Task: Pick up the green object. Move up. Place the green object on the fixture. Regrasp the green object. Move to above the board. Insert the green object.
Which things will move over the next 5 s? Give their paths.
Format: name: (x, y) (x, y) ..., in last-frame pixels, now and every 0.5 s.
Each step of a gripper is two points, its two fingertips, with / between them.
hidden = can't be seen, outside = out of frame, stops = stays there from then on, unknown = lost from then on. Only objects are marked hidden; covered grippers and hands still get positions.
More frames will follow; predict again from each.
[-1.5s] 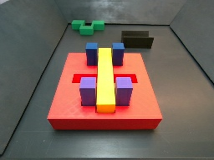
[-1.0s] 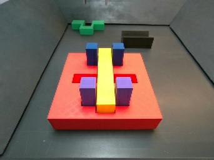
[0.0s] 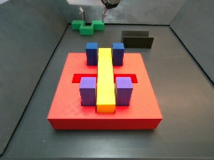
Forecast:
green arch-shaped block: (88, 27) (88, 27) (88, 27) (88, 27) (88, 27) (88, 27) (87, 27) (86, 27) (87, 26) (88, 23) (89, 17)
gripper: (102, 22)/(84, 20) (98, 27)/(81, 25) (94, 29)/(78, 26) (94, 30)/(77, 28) (93, 30)/(77, 28) (93, 31)/(77, 29) (89, 31)/(81, 30) (88, 31)/(81, 30) (88, 30)/(81, 29) (90, 28)/(83, 27) (90, 20)/(82, 19)

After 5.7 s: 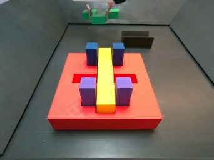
green arch-shaped block: (100, 16) (110, 12) (115, 11) (120, 11) (125, 11) (131, 14) (135, 18) (139, 22) (140, 27) (144, 29) (143, 31)
gripper: (103, 19)/(94, 19) (113, 15)/(104, 15) (120, 13)/(110, 12) (126, 11)/(115, 9) (131, 9)/(120, 7) (138, 11)/(127, 10) (141, 14)/(130, 14) (146, 19)/(136, 18) (145, 24)/(135, 23) (151, 24)/(141, 24) (149, 31)/(140, 30)

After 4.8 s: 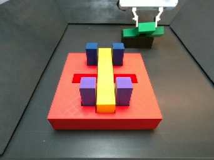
gripper: (151, 28)/(141, 28) (149, 32)/(139, 31) (149, 31)/(139, 31) (159, 23)/(137, 21) (166, 17)/(143, 17) (168, 18)/(144, 17) (170, 19)/(147, 17) (168, 16)/(144, 16) (159, 24)/(137, 22) (157, 28)/(135, 27) (155, 32)/(134, 31)

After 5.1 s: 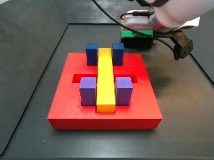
green arch-shaped block: (141, 33) (141, 33) (141, 33) (141, 33) (141, 33) (141, 33) (144, 17) hidden hidden hidden hidden
gripper: (154, 32)/(133, 32) (153, 33)/(132, 33) (152, 33)/(132, 33) (148, 33)/(138, 33) (148, 33)/(139, 33) (149, 32)/(139, 32) (155, 8)/(144, 8) outside outside outside outside

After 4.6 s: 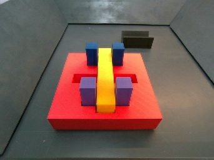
green arch-shaped block: hidden hidden hidden (111, 29) (110, 40) (109, 51) (106, 53) (105, 57) (106, 61) stops
gripper: outside outside outside (121, 12)/(100, 12) (119, 34)/(100, 35) (117, 40)/(99, 42) (114, 42)/(96, 43) (113, 48)/(96, 49) (113, 52)/(97, 52) stops

